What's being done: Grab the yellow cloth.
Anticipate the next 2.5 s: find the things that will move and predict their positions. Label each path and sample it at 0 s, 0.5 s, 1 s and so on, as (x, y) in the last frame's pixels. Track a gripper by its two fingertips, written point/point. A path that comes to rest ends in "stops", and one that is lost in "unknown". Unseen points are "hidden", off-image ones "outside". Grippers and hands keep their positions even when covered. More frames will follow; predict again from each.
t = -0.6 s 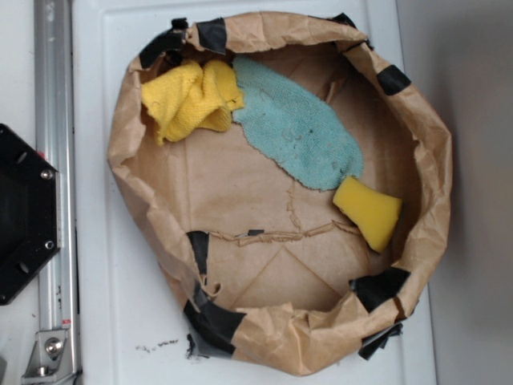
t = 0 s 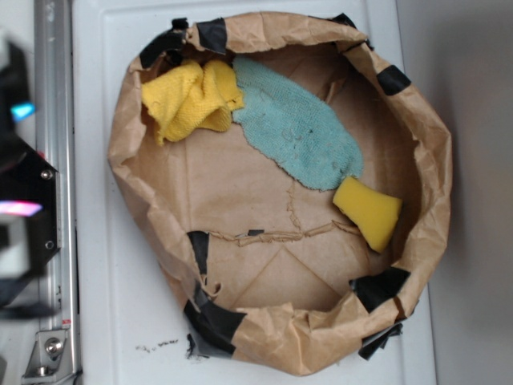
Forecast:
black robot gripper: (22, 112)/(26, 207) (159, 96)/(161, 184) (238, 86)/(240, 165) (224, 83)/(227, 148) (195, 81)/(199, 124) (191, 86)/(193, 106)

